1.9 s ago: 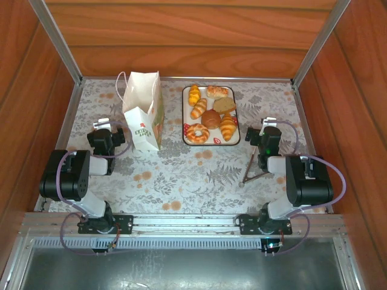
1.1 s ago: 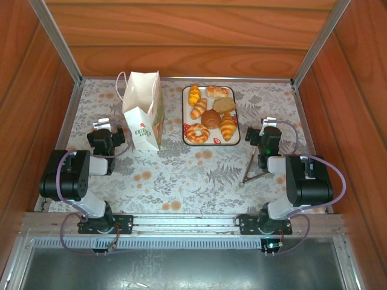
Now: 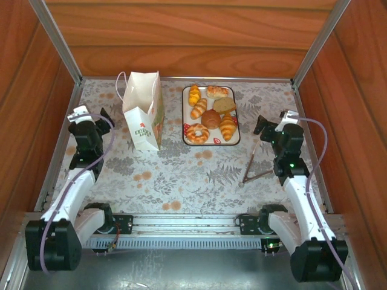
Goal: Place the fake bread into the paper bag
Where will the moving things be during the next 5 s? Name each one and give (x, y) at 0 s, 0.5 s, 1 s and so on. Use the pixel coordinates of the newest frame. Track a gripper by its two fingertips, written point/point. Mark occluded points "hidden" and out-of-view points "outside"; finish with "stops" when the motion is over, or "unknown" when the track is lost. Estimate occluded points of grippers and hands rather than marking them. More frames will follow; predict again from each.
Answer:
white paper bag: (144, 110) (144, 110) (144, 110) (144, 110) (144, 110) (144, 110) (145, 112) (147, 117) (151, 119) stops
robot's left gripper: (79, 118)/(102, 109) (91, 114)/(113, 106) (99, 113)/(120, 106) (106, 118)/(127, 111) (136, 98)/(157, 101) (148, 102)/(158, 104) (154, 108)/(154, 108) (155, 113)/(155, 113) (156, 112)/(167, 115) (131, 107)/(149, 111) (125, 105)/(145, 109)
robot's right gripper: (260, 117)/(281, 123) (256, 128)/(276, 138) (256, 146)/(275, 159) (254, 159)/(272, 174) (254, 160)/(271, 174) (254, 161)/(272, 175) (254, 161)/(272, 175) (255, 161)/(273, 175) (253, 165)/(271, 179) (248, 168)/(265, 182) (247, 163)/(264, 176)

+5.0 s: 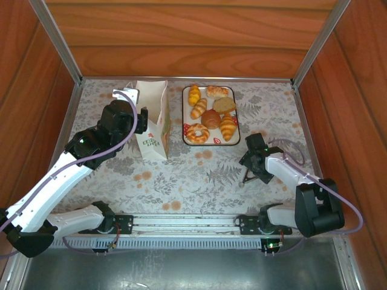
metal tongs with white tips: (261, 163) (260, 163) (259, 162) (263, 156) (267, 140) (257, 123) (247, 124) (243, 129) (238, 134) (235, 136) (233, 136)
robot's left gripper: (125, 105)/(145, 109) (125, 105)/(145, 109) (125, 105)/(145, 109) (125, 104)/(145, 108) (104, 101)/(131, 102) (98, 105)/(120, 100) (117, 114)/(133, 108) (123, 111)/(133, 105) (128, 107)/(128, 107) (128, 107)/(128, 107) (131, 109)/(131, 109)
robot's right gripper: (247, 163)/(264, 176) (249, 163)/(263, 174) (249, 163)/(260, 173) (254, 160)/(263, 168) (260, 143)/(270, 149) (251, 127)/(262, 130) (244, 130)/(254, 131) (241, 138)/(251, 139) (236, 145)/(247, 145) (233, 145)/(245, 144) (231, 144)/(243, 144)

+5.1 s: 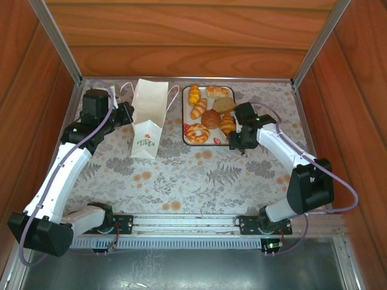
white paper bag: (149, 117) (155, 114) (157, 110) (159, 110) (161, 111) (163, 112) (164, 115) stops
metal tongs with white tips: (233, 137) (232, 137) (231, 133) (233, 132) (236, 132) (237, 125) (238, 112) (215, 103) (187, 95) (173, 102) (176, 112)
large striped croissant: (227, 126) (227, 125) (227, 123) (230, 120) (232, 117) (232, 107) (230, 90) (201, 77) (169, 65) (153, 74) (158, 90)
robot's left gripper: (133, 108)/(133, 108) (138, 105)/(138, 105) (140, 102)/(140, 102) (144, 101)/(144, 101) (146, 102)/(146, 102) (147, 106)/(147, 106) (147, 108)/(147, 108) (137, 111)/(146, 108) (135, 113)/(145, 108) stops
robot's right gripper: (231, 145)/(243, 145) (229, 146)/(241, 145) (228, 143)/(240, 142) (230, 144)/(239, 144) (233, 141)/(241, 141) (238, 137)/(246, 137) (238, 121)/(245, 120) (224, 99)/(231, 97) (186, 93)/(193, 90) (171, 108)/(178, 105) (174, 124)/(180, 121)

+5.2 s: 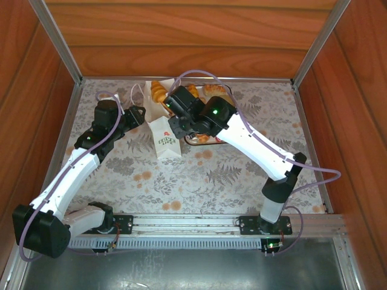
metal tongs with white tips: (177, 115) (179, 118) (181, 119) (179, 116) (185, 111) (202, 108) (228, 115) (239, 130) (228, 130) (222, 125) (216, 121)
large striped croissant: (160, 95) (162, 98) (164, 101) (168, 109) (169, 114) stops
robot's left gripper: (134, 114)/(144, 109) (134, 114)/(144, 109) (134, 114)/(144, 109) (135, 114)/(145, 110) (136, 114)/(145, 110) (133, 110)/(145, 106) (113, 108)/(134, 102) (112, 111)/(133, 106) (112, 114)/(133, 108) (114, 115)/(135, 110) (114, 115)/(136, 110)
robot's right gripper: (177, 124)/(183, 121) (181, 126)/(187, 123) (181, 127)/(191, 122) (179, 124)/(192, 118) (179, 120)/(192, 114) (199, 111)/(211, 105) (230, 119)/(244, 115) (237, 136)/(251, 135) (224, 135)/(236, 135) (217, 128)/(229, 128) (214, 127)/(227, 127)

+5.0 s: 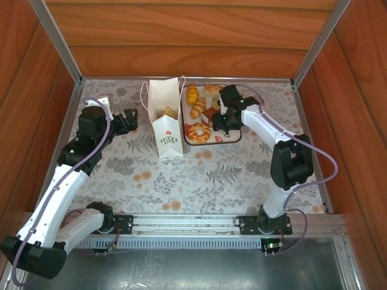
metal tongs with white tips: (216, 121) (216, 121) (218, 122) (226, 118) (235, 109) (225, 95) (199, 89) (184, 95) (178, 104) (179, 106) (174, 109)
round brown bun: (210, 117) (210, 117) (212, 118) (216, 111) (224, 95) (210, 78) (180, 71) (166, 80) (164, 94) (166, 94) (160, 94)
robot's left gripper: (114, 115)/(136, 110) (115, 115)/(136, 111) (117, 110)/(137, 107) (128, 99)/(144, 98) (137, 95)/(139, 95) stops
robot's right gripper: (214, 127)/(227, 126) (213, 127)/(226, 127) (216, 128)/(225, 128) (224, 123)/(233, 122) (234, 114)/(245, 114) (227, 101)/(239, 100) (201, 92)/(212, 89) (174, 100)/(184, 97) (179, 109)/(189, 105) (180, 112)/(191, 107) (175, 116)/(186, 110)

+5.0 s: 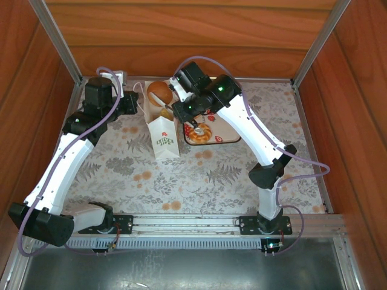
metal tongs with white tips: (174, 109) (175, 107) (175, 106) (184, 101) (207, 98) (237, 126) (230, 138) (218, 129) (213, 127) stops
robot's left gripper: (137, 94)/(137, 94) (137, 95)/(137, 95) (137, 95)/(137, 95) (137, 95)/(137, 95) (127, 94)/(139, 93) (115, 101)/(139, 99) (116, 110)/(138, 107) (117, 119)/(139, 116) stops
robot's right gripper: (175, 116)/(186, 110) (175, 113)/(188, 106) (175, 113)/(189, 105) (183, 109)/(198, 101) (207, 108)/(223, 100) (233, 134)/(251, 129) (227, 145)/(243, 143) (216, 136)/(230, 135) (213, 133)/(225, 132) (212, 135)/(222, 134) (212, 136)/(221, 135)

